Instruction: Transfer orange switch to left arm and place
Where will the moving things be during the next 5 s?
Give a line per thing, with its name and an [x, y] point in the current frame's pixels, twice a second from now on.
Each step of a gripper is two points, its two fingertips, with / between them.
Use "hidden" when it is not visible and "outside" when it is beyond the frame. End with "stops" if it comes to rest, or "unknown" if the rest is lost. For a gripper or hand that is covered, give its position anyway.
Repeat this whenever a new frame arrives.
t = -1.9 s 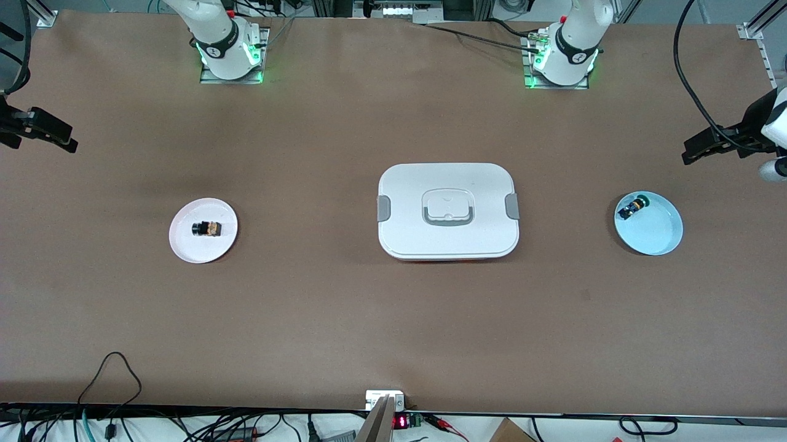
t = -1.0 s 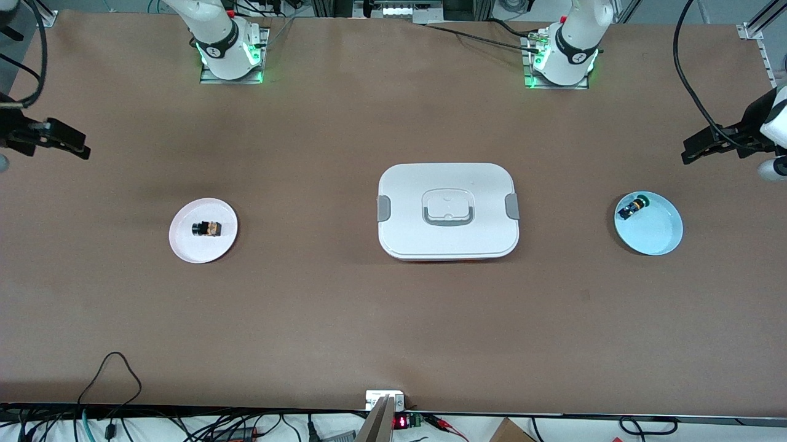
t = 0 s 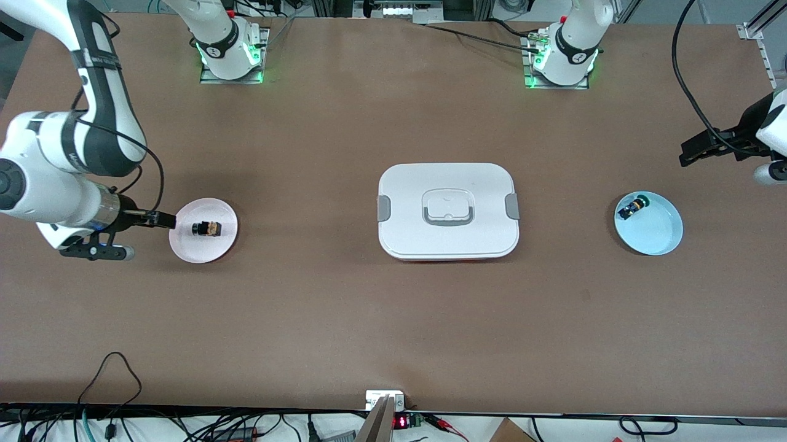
orange and black switch: [207, 228] [207, 228] [207, 228] [207, 228] [207, 228] [207, 228] [199, 222] [208, 200] [246, 183] [289, 172] [340, 160]
robot's left gripper: [682, 162]/[733, 157] [681, 163]/[732, 158] [681, 163]/[732, 158] [682, 163]/[732, 158] [681, 164]/[731, 159] [681, 164]/[731, 159] [681, 164]/[731, 159] [676, 163]/[724, 159] [626, 167]/[660, 167] [560, 165]/[572, 163] [498, 172]/[498, 168]
robot's right gripper: [135, 221]/[172, 225] [164, 222]/[196, 225] [181, 224]/[212, 226] [186, 225]/[217, 227] [187, 227]/[218, 228] [190, 231]/[213, 228] [173, 231]/[200, 224] [175, 212]/[205, 200] [230, 197]/[253, 173] [283, 192]/[290, 159] [341, 178]/[341, 139]

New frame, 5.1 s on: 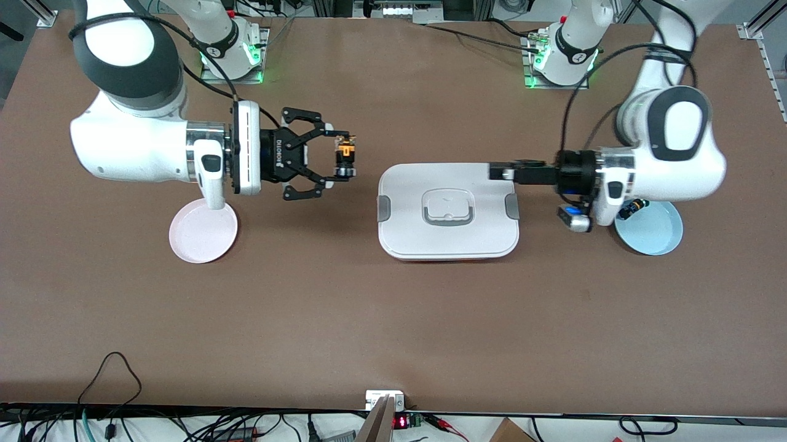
orange and black switch: [346, 158] [371, 157] [382, 153] [386, 151] [389, 150] [390, 151] [390, 151] [392, 152] [442, 173] [558, 191] [647, 201]
robot's left gripper: [489, 172]/[489, 168] [417, 160]/[415, 155] [385, 146]/[386, 141] [395, 153]/[393, 147] [408, 163]/[402, 155] [390, 152]/[386, 146] [384, 153]/[383, 151] [386, 156]/[385, 154] [427, 177]/[430, 177] [550, 195]/[560, 195] [641, 200]/[656, 199]
robot's right gripper: [346, 178]/[347, 139] [379, 177]/[378, 138] [388, 172]/[387, 132] [395, 168]/[392, 128] [395, 168]/[393, 128] [395, 168]/[393, 128] [395, 169]/[393, 129] [393, 176]/[391, 123] [377, 190]/[378, 138] [312, 205]/[312, 159] [272, 191]/[287, 160]

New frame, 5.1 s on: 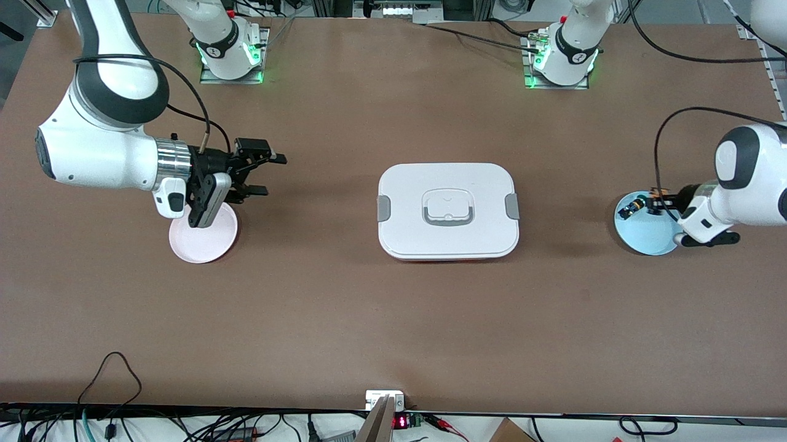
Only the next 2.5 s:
orange and black switch: [655, 201] [667, 215] [666, 224] [664, 232] stops
robot's left gripper: [648, 203]/[663, 201] [661, 216]/[676, 214] [656, 230]/[670, 227] [657, 238]/[677, 234] [661, 239]/[699, 233] [637, 175]/[685, 175]
robot's right gripper: [266, 190]/[283, 161] [195, 183]/[225, 173] [112, 167]/[157, 168] [24, 164]/[74, 173] [33, 174]/[84, 179] [37, 162]/[87, 164]

